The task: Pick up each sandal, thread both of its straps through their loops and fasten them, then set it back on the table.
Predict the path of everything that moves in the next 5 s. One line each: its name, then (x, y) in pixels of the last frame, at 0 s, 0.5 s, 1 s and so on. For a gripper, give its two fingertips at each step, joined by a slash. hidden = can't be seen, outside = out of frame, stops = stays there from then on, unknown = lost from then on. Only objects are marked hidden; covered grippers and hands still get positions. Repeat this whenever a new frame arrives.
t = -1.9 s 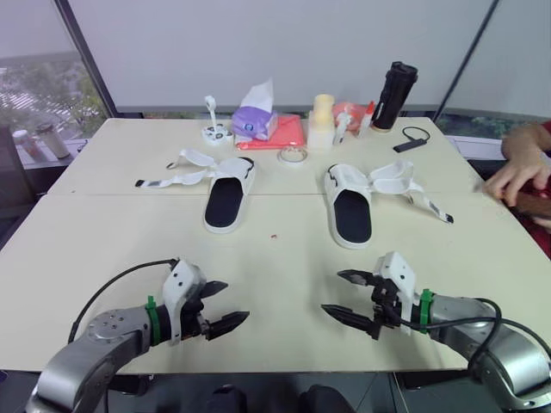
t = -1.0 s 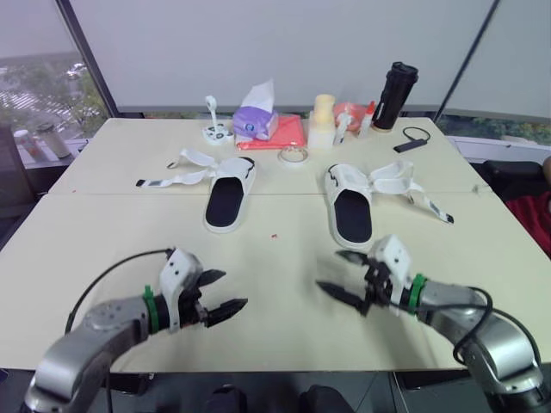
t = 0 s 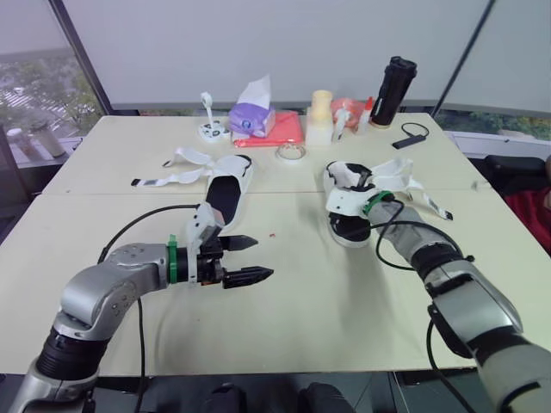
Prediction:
white sandal with black insole: (354, 202) (346, 194) (336, 210) (323, 296) (320, 289) (320, 282) (320, 274) (312, 259) stops
left gripper: (258, 242)/(275, 271) (245, 240)/(262, 269) (235, 237)/(252, 265) (235, 232)/(250, 260) (240, 235)/(255, 263) (245, 241)/(260, 268) (250, 246)/(264, 273) (249, 247)/(263, 273) (247, 245)/(262, 271) (250, 248)/(257, 261) (267, 254)/(268, 260)
right gripper: (345, 163)/(340, 186) (334, 171)/(331, 189) (323, 200)/(323, 213) (315, 291)/(317, 298) (310, 278)/(312, 289) (309, 271)/(312, 282) (308, 265)/(312, 274) (298, 250)/(302, 260) (293, 239)/(300, 262) (336, 222)/(336, 252) (360, 203)/(346, 236)

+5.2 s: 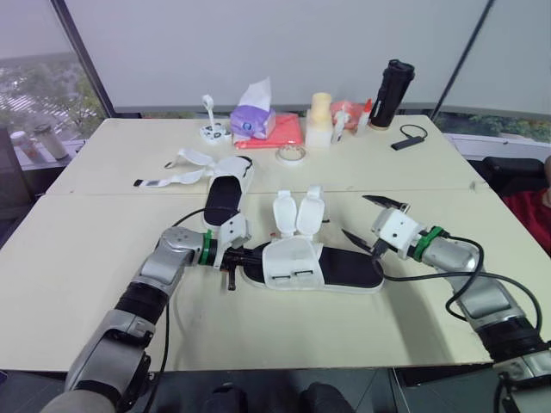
left gripper: (277, 257)/(276, 262) (279, 260)/(278, 266) (281, 263)/(280, 269) (283, 264)/(281, 271) stops
right gripper: (362, 196)/(341, 229) (347, 187)/(332, 211) (333, 177)/(324, 192) (316, 188)/(313, 198) (294, 231)/(300, 240) (311, 245)/(322, 256) (346, 189)/(329, 220) (325, 203)/(313, 228) (308, 212)/(305, 217) (317, 192)/(316, 196) (310, 203)/(309, 207)

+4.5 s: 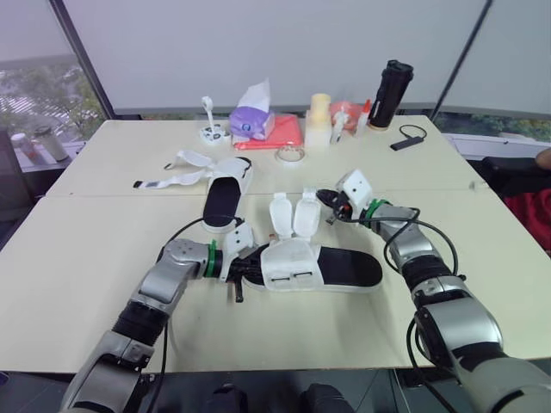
right gripper: (317, 192)/(316, 196) (310, 203)/(309, 207) (303, 213)/(301, 218) (294, 225)/(296, 229) (297, 223)/(296, 230) (334, 192)/(316, 213) (317, 255)/(306, 274) (277, 289)/(286, 299) (268, 291)/(277, 298) (265, 285)/(270, 290) (300, 266)/(302, 269)

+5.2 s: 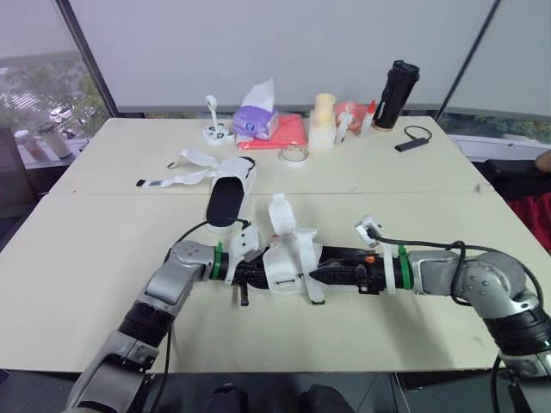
right gripper: (309, 274)/(311, 276) (317, 275)/(309, 288) (327, 273)/(315, 292) (329, 277)/(320, 299) (314, 286)/(304, 311) (304, 287)/(297, 300) (297, 246)/(295, 249) (296, 234)/(296, 236) (302, 245)/(302, 247) (307, 245)/(307, 247) (309, 245)/(309, 247)

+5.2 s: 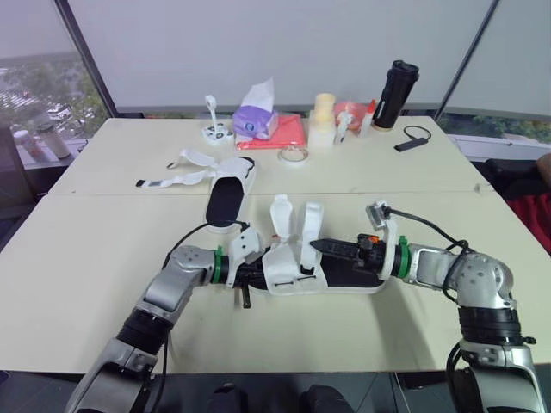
right gripper: (309, 243)/(309, 244) (301, 255)/(301, 256) (304, 254)/(304, 256) (305, 255)/(305, 257) (304, 263)/(303, 265) (309, 275)/(305, 283) (317, 289)/(311, 306) (320, 296)/(311, 316) (316, 291)/(303, 307) (307, 294)/(301, 302) (305, 342)/(303, 347)

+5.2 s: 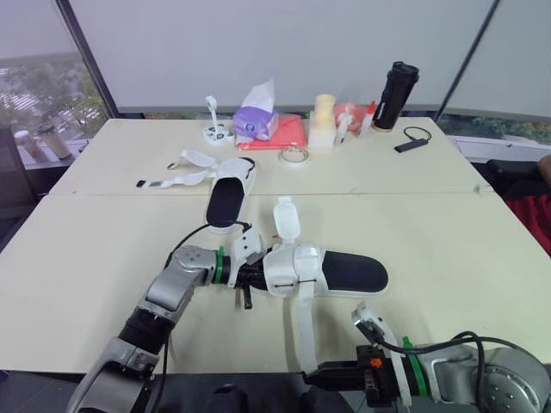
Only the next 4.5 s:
right gripper: (307, 373)/(304, 379) (302, 373)/(300, 379) (294, 273)/(292, 276) (306, 246)/(307, 250) (319, 220)/(322, 224) (316, 216)/(319, 220) (309, 217)/(310, 222) (313, 198)/(314, 203) (302, 196)/(304, 200) (298, 214)/(299, 218)

